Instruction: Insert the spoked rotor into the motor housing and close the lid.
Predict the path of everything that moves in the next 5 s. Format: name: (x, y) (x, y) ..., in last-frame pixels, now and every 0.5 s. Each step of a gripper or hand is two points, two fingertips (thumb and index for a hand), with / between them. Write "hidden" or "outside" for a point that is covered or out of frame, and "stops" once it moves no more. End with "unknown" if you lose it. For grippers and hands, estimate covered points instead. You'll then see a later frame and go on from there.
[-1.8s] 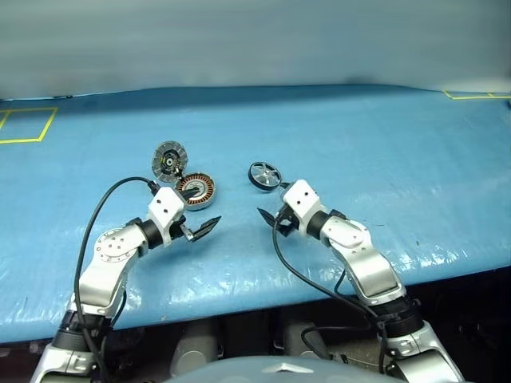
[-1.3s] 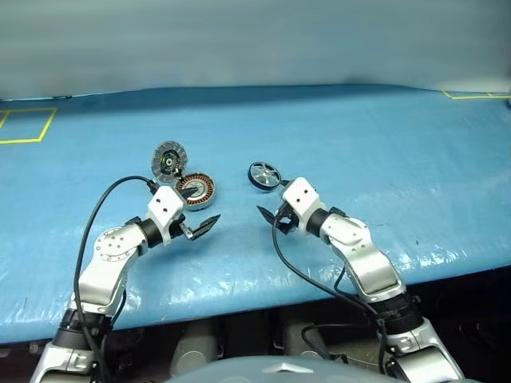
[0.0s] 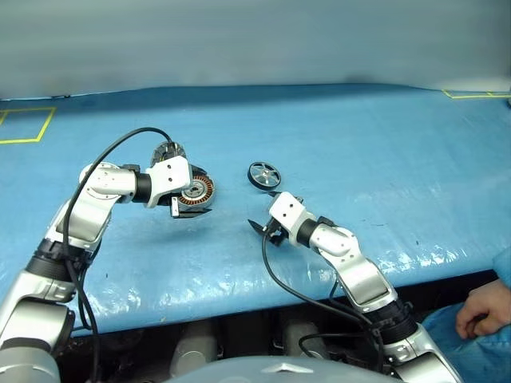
motor housing with copper coils: (196, 191) (196, 191) (196, 191) (196, 191) (194, 193) (196, 197) (211, 209) (222, 220) (228, 224) stops
round silver motor lid: (169, 161) (169, 161) (169, 161) (169, 161) (170, 162) (175, 164) (198, 170) (214, 179) (225, 182) stops
left gripper: (208, 173)/(212, 210) (208, 177)/(193, 207) (204, 184)/(186, 214) (200, 188)/(180, 215) (196, 191)/(181, 214) (196, 196)/(185, 213) (212, 202)/(195, 215) (223, 213)/(204, 223) (226, 218)/(206, 230) (228, 211)/(212, 237) (230, 204)/(235, 243)
right gripper: (248, 219)/(267, 192) (251, 216)/(273, 191) (255, 213)/(278, 189) (255, 214)/(279, 190) (256, 214)/(280, 190) (257, 216)/(281, 192) (262, 222)/(285, 196) (262, 224)/(285, 198) (263, 225)/(286, 199) (265, 225)/(288, 199) (273, 225)/(298, 206)
human hand: (476, 332)/(464, 337) (506, 361)/(494, 366) (509, 373)/(505, 373) (504, 381)/(491, 381) outside outside outside outside outside outside outside

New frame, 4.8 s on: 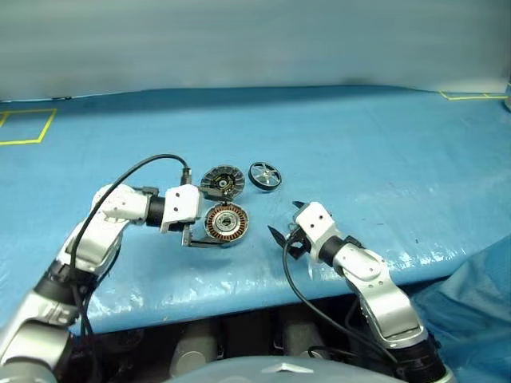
left gripper: (233, 199)/(227, 244) (225, 207)/(242, 240) (217, 201)/(236, 236) (213, 207)/(229, 244) (209, 211)/(228, 245) (201, 215)/(222, 245) stops
right gripper: (267, 226)/(292, 202) (277, 225)/(302, 213) (277, 230)/(293, 225) (282, 227)/(287, 225) (272, 221)/(276, 218) (224, 220)/(228, 217) (221, 221)/(225, 218) (221, 222)/(225, 219) (221, 221)/(224, 218) (221, 213)/(225, 210) (222, 215)/(226, 212)

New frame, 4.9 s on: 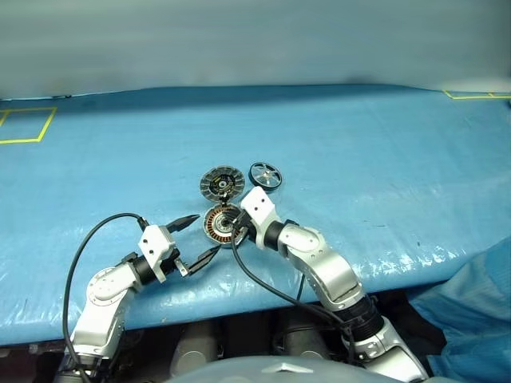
right gripper: (223, 214)/(226, 211) (221, 219)/(224, 216) (224, 221)/(228, 218) (225, 223)/(229, 219) (226, 224)/(231, 219) (236, 219)/(242, 213) (258, 195)/(266, 188) (269, 180)/(277, 173) (268, 183)/(274, 178) (265, 185)/(270, 180) (264, 186)/(268, 181)

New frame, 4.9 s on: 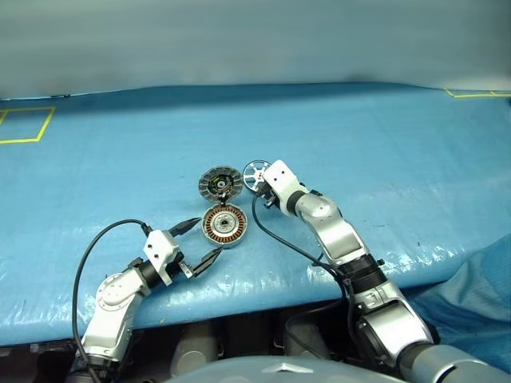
spoked rotor: (259, 177) (266, 177) (265, 193) (245, 209) (229, 216) (227, 219) (225, 222) stops
left gripper: (202, 217)/(224, 246) (201, 218)/(223, 246) (202, 219)/(224, 248) (201, 220)/(223, 249) (198, 220)/(220, 248) (195, 219)/(218, 247) (194, 220)/(216, 247) (192, 220)/(216, 247) stops
right gripper: (263, 186)/(267, 181) (267, 184)/(271, 181) (269, 201)/(273, 197) (251, 216)/(255, 212) (237, 223)/(240, 219) (233, 225)/(237, 219) (228, 223)/(236, 213) (223, 219)/(232, 207) (223, 219)/(228, 213) (240, 200)/(243, 197) (244, 169)/(248, 166)

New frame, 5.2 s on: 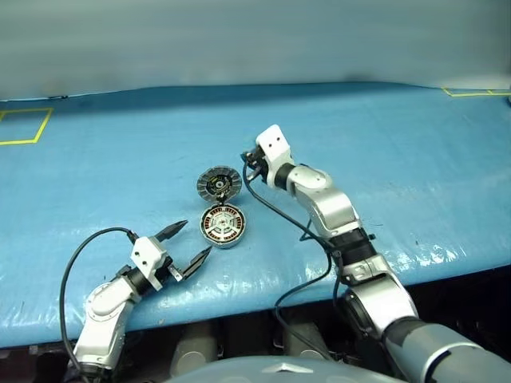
round silver motor lid: (219, 184) (219, 184) (219, 184) (217, 188) (218, 205) (221, 220) stops
left gripper: (188, 220)/(212, 246) (187, 220)/(211, 246) (185, 219)/(209, 245) (184, 221)/(208, 245) (180, 220)/(205, 244) (177, 217)/(202, 240) (179, 215)/(204, 239) stops
right gripper: (240, 156)/(244, 153) (231, 152)/(234, 149) (224, 141)/(227, 138) (212, 163)/(215, 160) (212, 190)/(214, 187) (211, 213)/(214, 210) (211, 223)/(213, 219) (216, 219)/(223, 210) (211, 223)/(232, 199) (209, 229)/(230, 203) (211, 228)/(227, 206)

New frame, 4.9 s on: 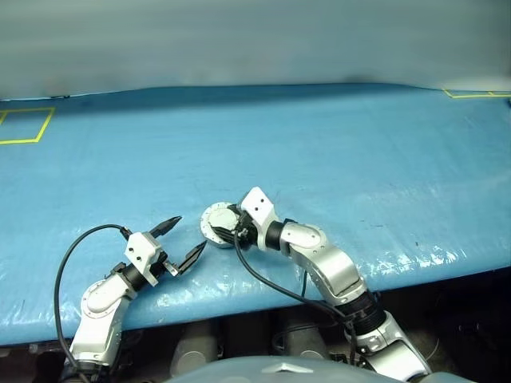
left gripper: (182, 216)/(207, 240) (182, 217)/(207, 241) (181, 217)/(207, 241) (181, 217)/(207, 241) (181, 218)/(206, 241) (181, 218)/(206, 242) (181, 218)/(206, 242) (181, 219)/(206, 242) (182, 216)/(207, 237) (187, 214)/(208, 233) (196, 216)/(210, 228)

